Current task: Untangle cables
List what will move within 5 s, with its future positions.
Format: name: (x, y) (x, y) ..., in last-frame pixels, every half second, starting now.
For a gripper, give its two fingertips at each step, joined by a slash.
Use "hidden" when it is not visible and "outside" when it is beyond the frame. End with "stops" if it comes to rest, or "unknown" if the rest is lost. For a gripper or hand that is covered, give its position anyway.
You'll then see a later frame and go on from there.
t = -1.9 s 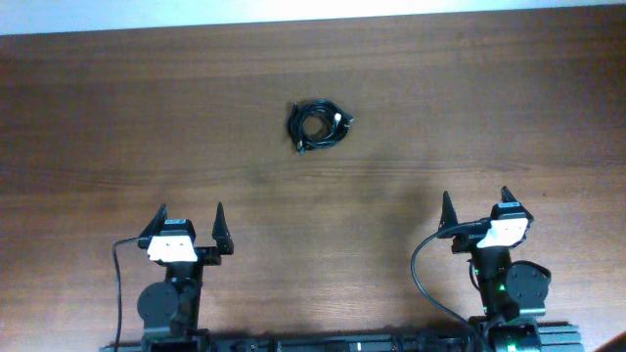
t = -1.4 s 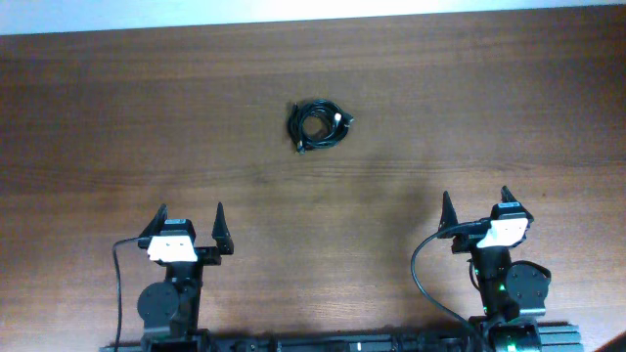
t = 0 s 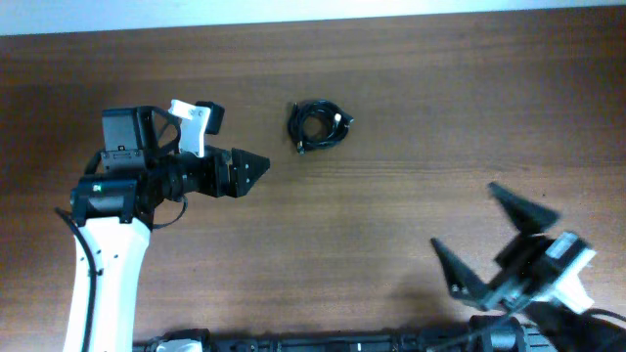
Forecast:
black cable with gold plug: (319, 125) (319, 125) (319, 125) (319, 125) (319, 125) (297, 131) (256, 141) (252, 126) (253, 112) (254, 98) (229, 83)
thin black cable: (319, 125) (319, 125) (319, 125) (319, 125) (319, 125) (297, 131) (256, 143) (256, 135) (260, 126) (264, 117) (291, 162)
coiled black cable: (319, 125) (319, 125) (319, 125) (319, 125) (319, 125) (297, 131) (256, 143) (256, 135) (260, 126) (264, 117) (289, 157)
robot's left gripper: (233, 155)/(269, 163) (220, 155)/(260, 159) (224, 160)/(262, 159) (224, 160)/(262, 158) (224, 159)/(262, 158) (224, 159)/(262, 158) (229, 159)/(266, 158) (224, 143)/(261, 131) (260, 113)/(274, 111) (251, 69)/(251, 69) (228, 52)/(228, 52)
robot's right gripper: (434, 235)/(485, 184) (348, 137)/(384, 132) (320, 115)/(341, 120) (320, 119)/(341, 123) (325, 123)/(335, 125) (332, 117)/(332, 117) (318, 38)/(318, 38) (325, 82)/(371, 87) (310, 93)/(357, 95) (302, 95)/(353, 96) (295, 129)/(345, 122)

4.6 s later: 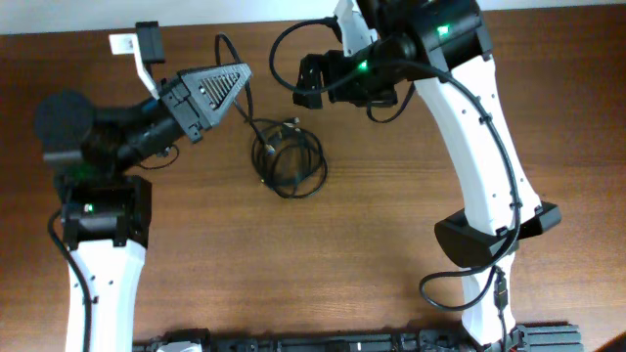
black cable with gold plug: (252, 108) (223, 77) (203, 59) (197, 61) (214, 78) (226, 124) (228, 159) (233, 179) (237, 191) (223, 157) (191, 44)
robot's left gripper: (246, 69)/(246, 69) (214, 38)/(214, 38) (198, 22)/(198, 22) (189, 24)/(189, 24) (182, 82)/(194, 56) (187, 60)/(220, 67) (228, 96)/(246, 118) (239, 106)/(247, 121) (245, 116)/(250, 127) (189, 56)/(189, 56) outside
robot's right gripper: (296, 100)/(346, 99) (293, 133)/(341, 121) (258, 117)/(294, 99) (256, 134)/(269, 113) (263, 71)/(264, 71) (282, 58)/(282, 58) (252, 104)/(252, 103) (251, 120)/(251, 120) (247, 123)/(247, 123) (312, 84)/(375, 70) (312, 133)/(365, 117)

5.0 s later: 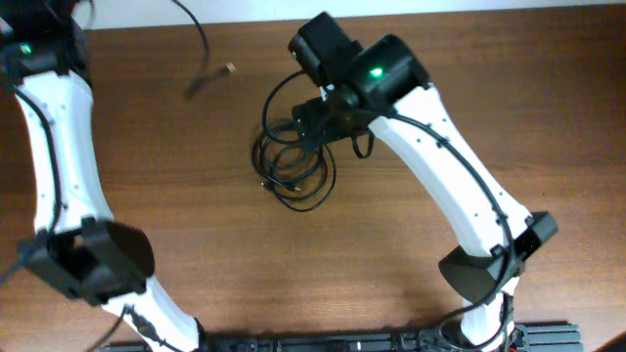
black cable with gold plug: (191, 44) (142, 81) (115, 90) (105, 83) (93, 75) (82, 71) stops
thin black cable: (296, 171) (296, 171) (296, 171) (296, 171) (296, 171) (296, 171) (296, 171) (298, 168) (292, 133) (172, 131) (70, 162)
robot's left gripper: outside (14, 58)/(35, 31) (121, 114)/(160, 93) (136, 119)/(136, 119) (73, 79)/(82, 65) (215, 81)/(237, 73) (267, 129)/(308, 138) (327, 179)/(344, 187) (315, 69)/(315, 69) outside (49, 102)/(49, 102)
robot's right gripper: (312, 133)/(365, 117) (305, 163)/(353, 148) (297, 169)/(346, 156) (295, 170)/(343, 157) (294, 169)/(342, 156) (420, 111)/(470, 120) (463, 104)/(513, 121) stops

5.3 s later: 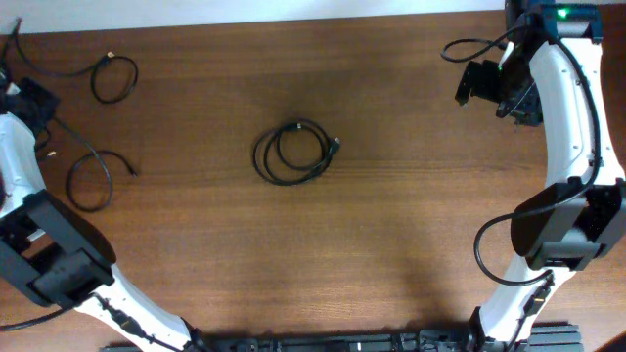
thin black cable: (84, 166) (73, 165) (67, 161) (74, 153) (78, 151) (78, 153) (74, 158) stops
robot's left gripper: (40, 106)/(40, 106) (31, 143)/(49, 122) (56, 213)/(71, 194) (56, 186)/(69, 159) (27, 183)/(38, 169) (23, 183)/(23, 183) (31, 195)/(29, 182) outside (209, 116)/(253, 105) (248, 141)/(291, 145) (239, 148)/(281, 150)

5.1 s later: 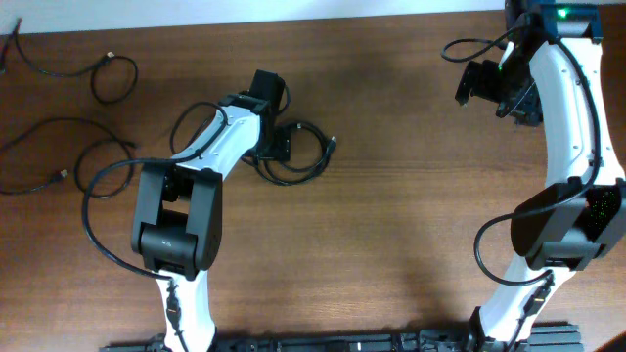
coiled black cable: (292, 153) (295, 154) hidden hidden hidden (43, 256) (41, 258) stops
robot's left gripper: (242, 151)/(280, 153) (266, 154)/(268, 154) (203, 87)/(203, 87) outside outside (16, 269)/(17, 256) (28, 236)/(40, 191) (203, 152)/(244, 143) (209, 150)/(267, 162) stops
robot's right gripper: (463, 103)/(512, 120) (463, 103)/(512, 120) (463, 103)/(512, 120) (463, 103)/(512, 120) (463, 103)/(512, 120) (463, 103)/(512, 120) (463, 103)/(512, 120) (463, 103)/(512, 120) (435, 113)/(489, 125) (467, 250)/(528, 246) (445, 265)/(499, 259)

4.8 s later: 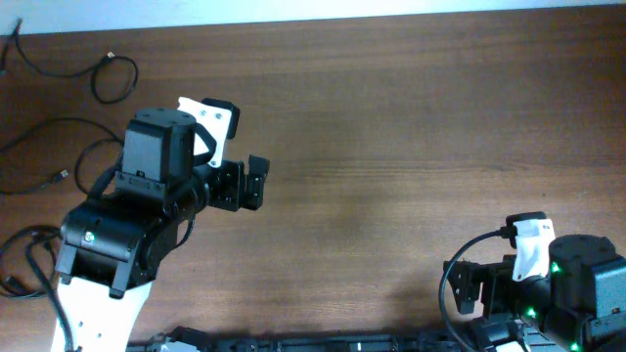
robot's left gripper: (210, 153)/(267, 165) (210, 153)/(267, 165) (210, 153)/(267, 165) (210, 152)/(267, 165) (210, 153)/(267, 165) (210, 153)/(267, 165) (199, 188)/(255, 196) (167, 222)/(222, 223) (158, 201)/(213, 198) (163, 207)/(216, 203) (160, 208)/(213, 203)
robot's right gripper: (446, 266)/(500, 260) (449, 244)/(505, 239) (447, 192)/(501, 185) (438, 193)/(489, 184) (442, 194)/(493, 189) stops

